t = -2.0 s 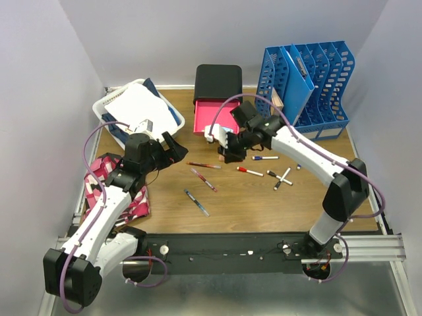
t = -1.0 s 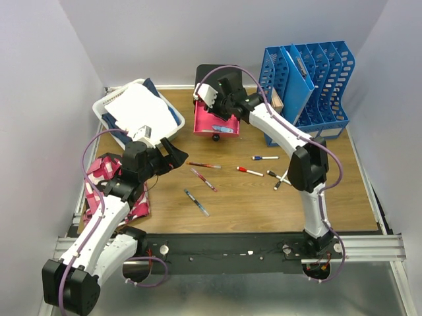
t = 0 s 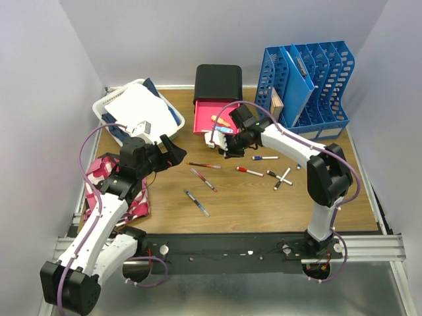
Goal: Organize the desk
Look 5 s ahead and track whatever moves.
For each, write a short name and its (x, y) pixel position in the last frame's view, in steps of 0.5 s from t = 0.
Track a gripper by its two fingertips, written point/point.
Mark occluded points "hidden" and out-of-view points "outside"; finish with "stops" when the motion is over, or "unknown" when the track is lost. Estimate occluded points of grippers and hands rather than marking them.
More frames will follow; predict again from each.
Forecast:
pink top drawer: (216, 118) (215, 111) (215, 102) stops
robot's left gripper: (168, 157)/(185, 151) (168, 158)/(185, 152) (171, 158)/(187, 152) (179, 150)/(195, 143) (196, 132)/(210, 125) (204, 131)/(217, 124) (205, 126)/(218, 119) (209, 122)/(217, 116) (212, 118)/(218, 113) (214, 115)/(218, 112) (213, 130)/(217, 127)
robot's right gripper: (225, 157)/(225, 156) (218, 143)/(221, 130) (215, 123)/(222, 104) (215, 128)/(223, 110) (237, 124)/(245, 108) (246, 129)/(255, 117) (246, 131)/(255, 119) (246, 132)/(255, 121) (247, 133)/(255, 121) (247, 134)/(255, 123) (249, 142)/(256, 130)

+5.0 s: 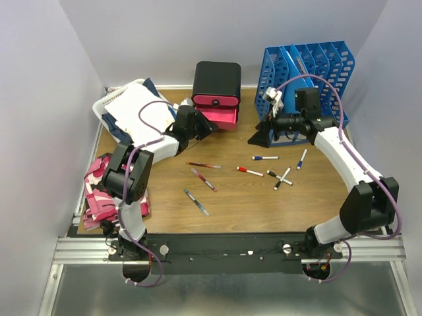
red-capped white marker: (250, 172) (250, 172) (250, 172) (248, 168) (229, 131) (212, 122) stops
blue-capped white marker: (265, 158) (265, 158) (265, 158) hidden (265, 158) (265, 158) (265, 158) (265, 158) (265, 158) (265, 157) (240, 125)
robot's left gripper: (213, 130)/(217, 126) (202, 132)/(216, 126) (170, 139)/(190, 135) (164, 159)/(183, 154) (168, 178)/(185, 171) (172, 180)/(188, 173) (175, 179)/(191, 172) (179, 177)/(195, 171) stops
robot's right gripper: (249, 141)/(256, 128) (248, 171)/(255, 158) (248, 174)/(252, 167) (248, 171)/(248, 171) (224, 115)/(224, 115) (218, 122)/(220, 112) (237, 153)/(239, 142) (259, 161)/(261, 150) (257, 160)/(258, 149) (256, 158)/(257, 156) (231, 130)/(231, 129)

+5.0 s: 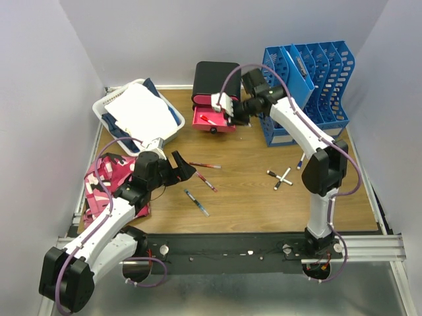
blue-capped white marker: (239, 123) hidden (218, 122) stops
robot's left gripper: (179, 173)/(195, 169) (178, 173)/(195, 169) (197, 168)/(214, 171) (252, 173)/(257, 190) (276, 178)/(278, 190) (279, 178)/(284, 185) (278, 182)/(280, 184) (266, 183)/(266, 184) (218, 132)/(219, 133) (216, 111)/(217, 112) (211, 108)/(216, 117)
robot's right gripper: (229, 126)/(228, 125) (206, 112)/(207, 110) (217, 119)/(222, 106) (286, 146)/(296, 137) (303, 156)/(316, 155) (307, 152)/(321, 153) (307, 152)/(321, 154) (305, 156)/(318, 159) (297, 160)/(309, 160) (296, 161)/(306, 160) (295, 163)/(305, 162)

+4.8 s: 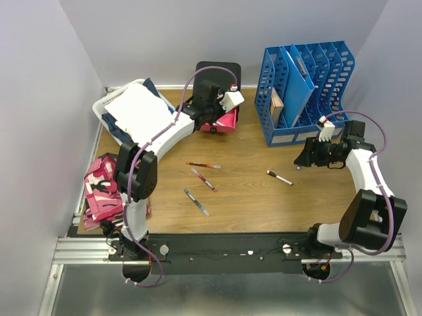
blue-capped white marker: (302, 159) (302, 159) (302, 159) (303, 160) (298, 160) (272, 158) hidden hidden (215, 117) stops
robot's left gripper: (215, 113)/(216, 115) (208, 105)/(217, 117) (182, 105)/(203, 115) (167, 134)/(189, 134) (164, 143)/(184, 140) (165, 148)/(185, 145) (167, 156)/(186, 152) (166, 162)/(183, 157) (166, 163)/(183, 157) (168, 163)/(185, 157) (170, 164)/(187, 158)
robot's right gripper: (295, 162)/(306, 161) (294, 162)/(304, 162) (300, 156)/(313, 159) (304, 158)/(305, 159) (305, 154)/(305, 154) (275, 160)/(275, 160) (232, 137)/(232, 137) (214, 110)/(214, 106) (220, 127)/(222, 117) (265, 178)/(269, 169) (276, 179)/(280, 174)

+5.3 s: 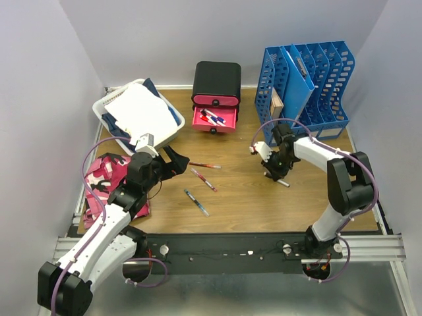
pink middle drawer: (215, 118) (215, 118) (215, 118) (214, 117) (214, 112) (214, 107) (214, 107) (214, 107) (213, 107) stops
black-capped white marker: (277, 180) (246, 148) (217, 115) hidden hidden hidden hidden hidden hidden hidden hidden
robot's left gripper: (170, 164)/(187, 158) (170, 164)/(187, 158) (169, 165)/(186, 159) (169, 165)/(186, 160) (169, 165)/(186, 160) (180, 164)/(195, 157) (212, 140)/(216, 138) (218, 128)/(222, 126) (207, 127)/(214, 122) (206, 125)/(212, 120) (207, 122)/(213, 117)
robot's right gripper: (274, 179)/(274, 179) (228, 130)/(228, 130) (214, 113)/(217, 106) (212, 133)/(212, 133) (217, 131)/(218, 127) (212, 125)/(219, 110) (242, 118)/(242, 118) (243, 129)/(243, 129) stops

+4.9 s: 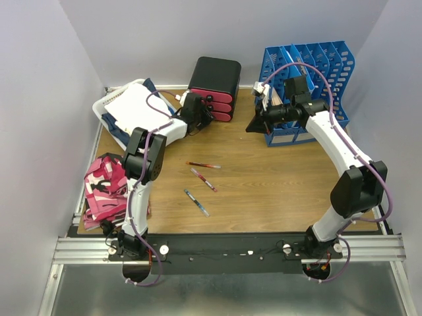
robot's left gripper: (208, 122)/(213, 117) (198, 125)/(207, 121) (193, 121)/(204, 117) (204, 122)/(215, 116) (210, 123)/(217, 118) (210, 117)/(216, 113) (210, 118)/(216, 114) (212, 119)/(213, 118) (205, 121)/(212, 119) (164, 118)/(186, 116) (131, 156)/(155, 151)
robot's right gripper: (246, 130)/(246, 130) (233, 114)/(233, 114) (223, 103)/(223, 103) (246, 100)/(246, 100) (233, 99)/(233, 98) (232, 106)/(232, 106) (233, 106)/(233, 105) (232, 109)/(233, 108) (231, 118)/(232, 116) (232, 158)/(230, 141) (216, 125)/(212, 114)

